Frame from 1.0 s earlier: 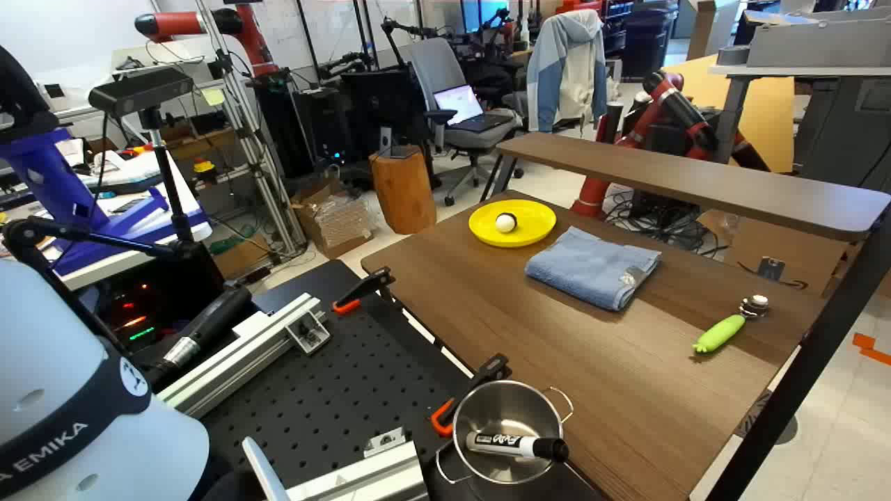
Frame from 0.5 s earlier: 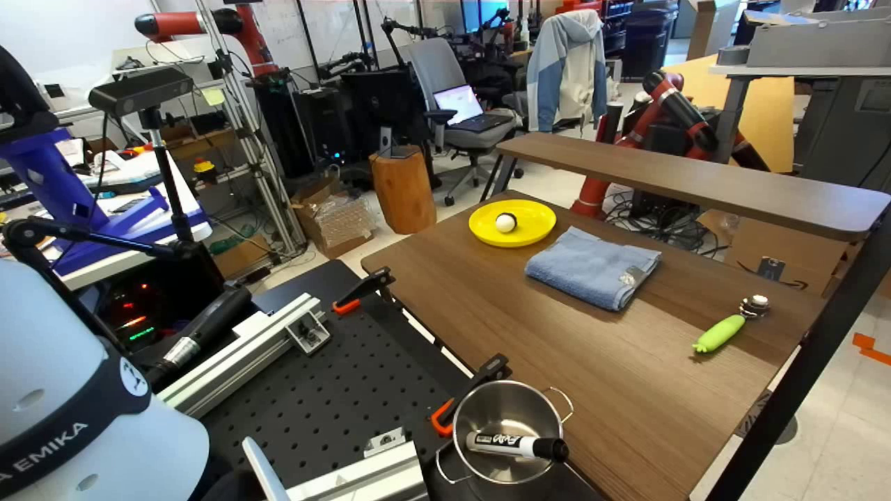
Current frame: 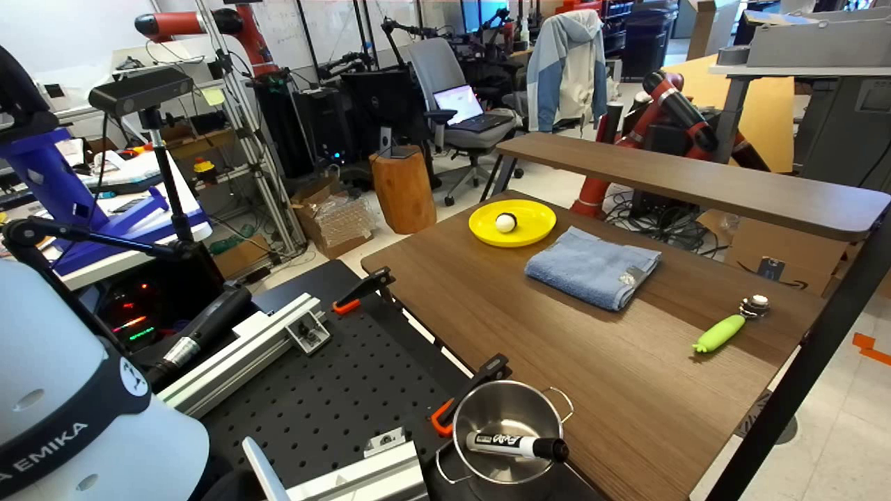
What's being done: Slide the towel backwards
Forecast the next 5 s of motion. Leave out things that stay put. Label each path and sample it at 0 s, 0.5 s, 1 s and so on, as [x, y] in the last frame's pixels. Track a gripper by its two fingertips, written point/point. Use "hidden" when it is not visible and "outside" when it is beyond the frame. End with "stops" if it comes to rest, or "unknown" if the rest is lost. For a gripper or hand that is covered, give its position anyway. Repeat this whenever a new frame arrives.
gripper: outside outside [428, 41]/[375, 36] [504, 102]/[451, 87] [572, 130]/[526, 109] [606, 174]/[568, 150] [607, 180]/[570, 155] [602, 193]/[566, 168] [608, 229]/[574, 204] [627, 252]/[593, 228] [627, 270]/[594, 248]

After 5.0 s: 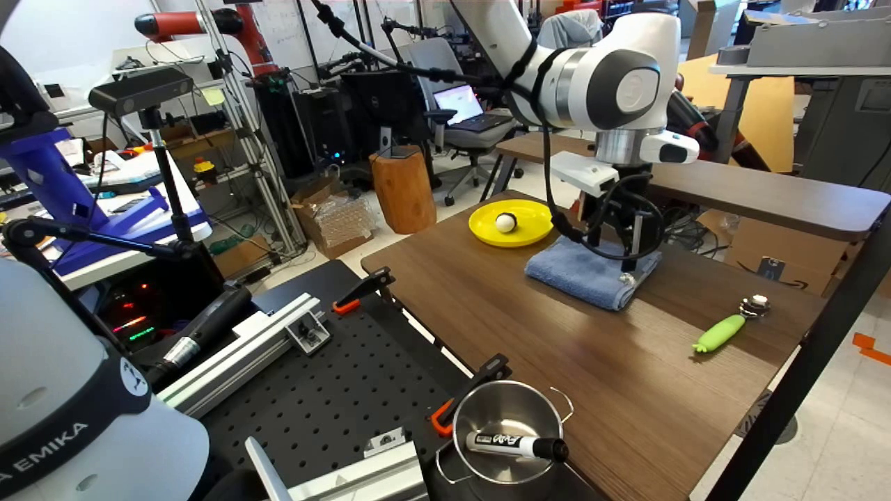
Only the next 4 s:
folded blue towel: [593, 269] [589, 271] [576, 278] [563, 285] [542, 300] [515, 320] [504, 321] stops
gripper: [627, 270]/[594, 248] [624, 281]/[589, 262] [622, 289]/[585, 273] [608, 296]/[569, 281] [578, 319]/[538, 302] [557, 336]/[514, 320] [544, 325]/[500, 310] [533, 275]/[490, 261] unknown

